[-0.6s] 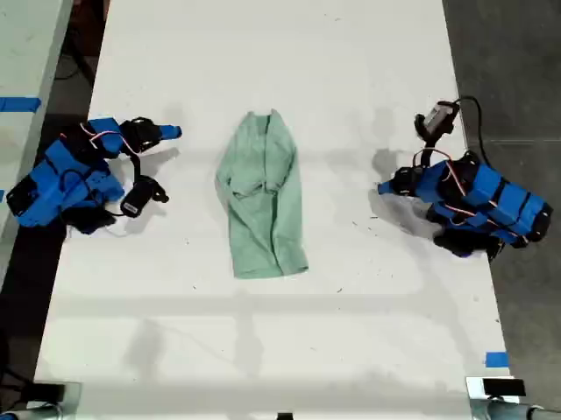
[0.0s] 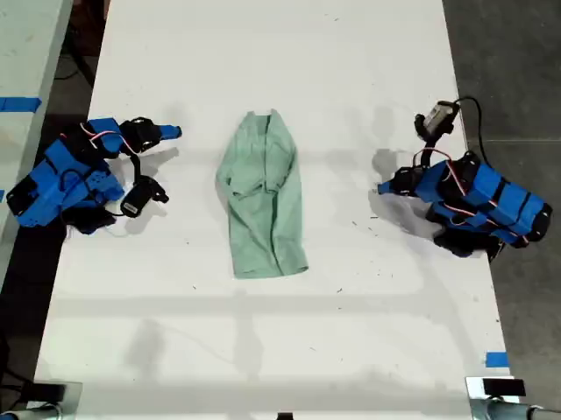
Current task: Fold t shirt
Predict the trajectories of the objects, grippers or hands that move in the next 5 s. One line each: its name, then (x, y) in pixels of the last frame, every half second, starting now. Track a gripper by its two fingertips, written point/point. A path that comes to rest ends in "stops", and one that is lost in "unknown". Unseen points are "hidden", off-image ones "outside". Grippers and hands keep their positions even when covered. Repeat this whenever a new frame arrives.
green t-shirt: (262, 198) (262, 198) (262, 198) (262, 198) (261, 198) (257, 201) (257, 201) (260, 165) (257, 162) stops
robot's left gripper: (179, 132)/(179, 132) (181, 134)/(181, 134) (229, 173)/(229, 173) (241, 248)/(254, 247) (234, 265)/(251, 265) (239, 266)/(240, 266) (238, 256)/(238, 256) (227, 141)/(228, 141) (201, 60)/(217, 51) (134, 29)/(134, 29) (195, 140)/(195, 140)
robot's right gripper: (384, 191)/(383, 190) (385, 187)/(384, 187) (354, 195)/(354, 195) (317, 223)/(317, 223) (298, 242)/(281, 247) (292, 253)/(288, 254) (284, 248)/(282, 249) (291, 164)/(288, 165) (334, 82)/(323, 80) (392, 103)/(391, 102) (387, 189)/(386, 189)

